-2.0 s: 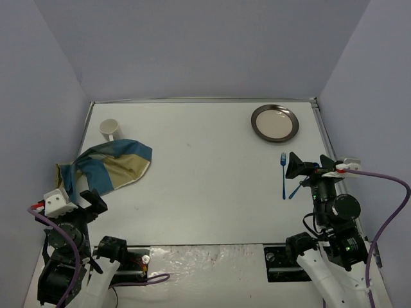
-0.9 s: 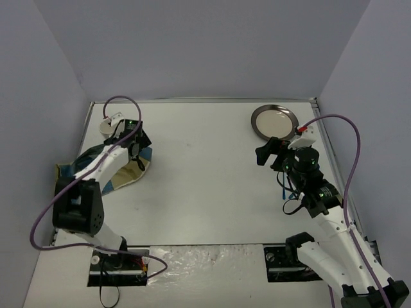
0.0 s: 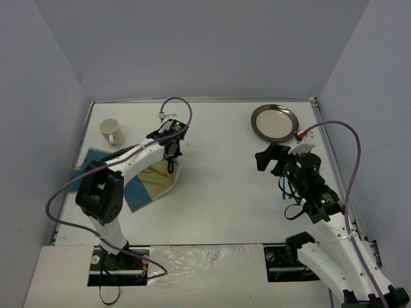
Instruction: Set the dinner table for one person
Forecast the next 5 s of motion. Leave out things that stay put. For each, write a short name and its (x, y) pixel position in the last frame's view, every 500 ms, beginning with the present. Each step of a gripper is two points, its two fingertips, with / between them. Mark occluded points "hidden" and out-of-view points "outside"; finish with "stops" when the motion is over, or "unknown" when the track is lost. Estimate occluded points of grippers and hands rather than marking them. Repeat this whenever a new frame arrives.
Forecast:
blue and tan striped placemat: (128, 175) (167, 181) (190, 182) (191, 181) (192, 180) (191, 177) (186, 171) stops
robot's left gripper: (170, 154)/(171, 154) (187, 179)/(208, 185) (146, 182)/(169, 178) (139, 186)/(157, 180) (138, 184)/(154, 178) (136, 180)/(149, 173) (133, 169)/(146, 162) (136, 154)/(154, 147) (142, 168)/(156, 162) (138, 174)/(150, 167) (132, 175)/(144, 167)
robot's right gripper: (256, 154)/(279, 156) (247, 164)/(269, 166) (230, 176)/(251, 174) (222, 164)/(243, 160) (205, 151)/(220, 143) (208, 147)/(211, 146) (209, 142)/(214, 140) (215, 137)/(231, 132) (230, 175)/(242, 174) (241, 180)/(249, 181) (240, 180)/(248, 181)

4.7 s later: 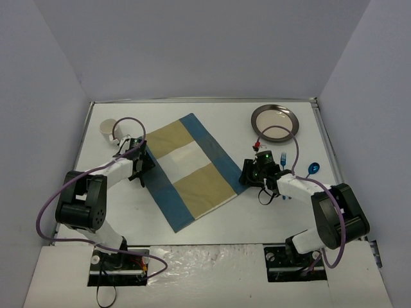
metal-rimmed plate: (275, 123) (275, 123) (275, 123) (275, 123) (275, 123) (275, 123) (274, 123) (273, 122) (259, 120) (217, 128) (186, 152)
robot's left gripper: (136, 174)/(148, 167) (131, 175)/(143, 167) (131, 175)/(142, 167) (123, 161)/(142, 149) (110, 165)/(136, 160) (111, 169)/(137, 166) (110, 169)/(136, 166) stops
robot's right gripper: (240, 180)/(248, 181) (241, 179)/(250, 180) (242, 177)/(257, 179) (252, 146)/(273, 154) (291, 134)/(305, 150) (288, 133)/(298, 146) (286, 129)/(292, 138) (287, 132)/(287, 133) (280, 129)/(281, 130) (225, 132)/(226, 133) (205, 153)/(206, 154)

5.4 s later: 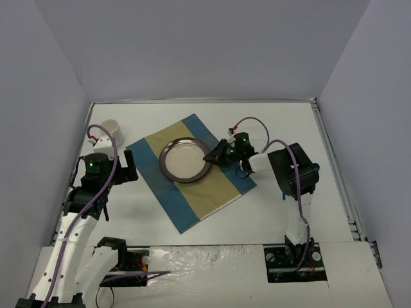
white mug: (112, 132) (112, 132) (112, 132) (112, 132) (112, 132) (112, 132) (116, 130) (146, 128) (182, 152) (185, 154) (187, 154)
robot's left gripper: (108, 169)/(134, 166) (108, 170)/(134, 166) (107, 171)/(133, 165) (85, 141)/(108, 131) (85, 134)/(101, 126) (95, 132)/(103, 128) (101, 131)/(103, 130) (139, 121)/(141, 121) (171, 146)/(173, 146) (173, 148)/(175, 148) (175, 148)/(177, 148)
robot's right gripper: (204, 158)/(205, 159) (203, 158)/(207, 160) (209, 152)/(224, 155) (226, 145)/(245, 144) (228, 156)/(247, 153) (228, 162)/(248, 159) (228, 162)/(248, 159) (209, 149)/(229, 144) (192, 142)/(210, 138) (192, 147)/(203, 145) (195, 148)/(198, 148)

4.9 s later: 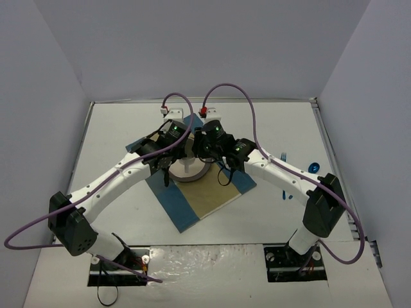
white mug: (186, 153) (192, 158) (226, 160) (232, 167) (234, 171) stops
robot's left gripper: (175, 147)/(177, 147) (173, 145)/(183, 144) (143, 141)/(170, 140) (108, 155)/(136, 151) (105, 162)/(132, 158) (105, 163)/(132, 159) (106, 163)/(132, 159) (107, 162)/(134, 158) stops
robot's right gripper: (194, 148)/(199, 148) (202, 152)/(204, 151) (234, 156)/(236, 156) (243, 164)/(245, 164) (243, 165)/(245, 165) (238, 165)/(248, 165) (254, 150)/(272, 153) (283, 151)/(298, 158) (278, 154)/(292, 156) (280, 155)/(291, 157) (281, 156)/(290, 157)

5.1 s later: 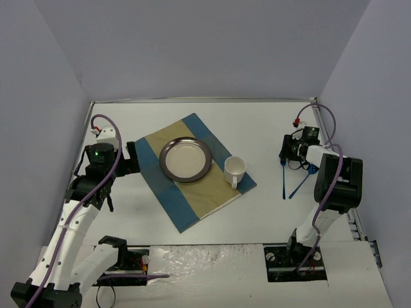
blue fork: (283, 175) (282, 174) (280, 174) (278, 174) (278, 168) (278, 152) (258, 146) (254, 146) hidden hidden hidden
robot's left gripper: (109, 163)/(136, 160) (109, 163)/(135, 160) (109, 163)/(135, 160) (110, 163)/(136, 159) (115, 162)/(141, 160) (141, 153)/(164, 157) (195, 141)/(219, 152) (235, 142)/(256, 155) (241, 143)/(257, 153) (242, 145)/(253, 152) (245, 150)/(246, 151)
robot's right gripper: (281, 156)/(289, 157) (281, 156)/(284, 156) (283, 154)/(287, 155) (286, 156)/(289, 158) (288, 151)/(291, 152) (289, 126)/(292, 128) (269, 122)/(273, 124) (258, 124)/(262, 125) (256, 124)/(259, 126) stops

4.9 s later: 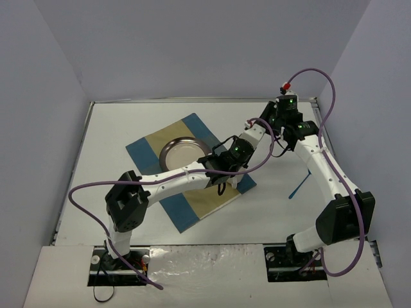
blue fork: hidden hidden hidden (165, 126) (163, 132) (163, 134) (160, 137) stops
robot's left gripper: (245, 150)/(247, 151) (236, 150)/(238, 151) (192, 139)/(193, 139) (162, 132)/(163, 133) (162, 134)/(162, 135) (162, 138)/(163, 139) (161, 139)/(162, 140) (160, 138)/(162, 140) (156, 136)/(159, 139) (143, 130)/(157, 142) (132, 137)/(148, 148)
robot's right gripper: (255, 124)/(259, 126) (251, 124)/(263, 129) (251, 117)/(273, 125) (256, 130)/(280, 134) (256, 136)/(279, 136) (255, 140)/(278, 139) (255, 141)/(279, 140) (255, 142)/(278, 141) (255, 142)/(278, 142) (255, 144)/(278, 143) (255, 147)/(278, 145)

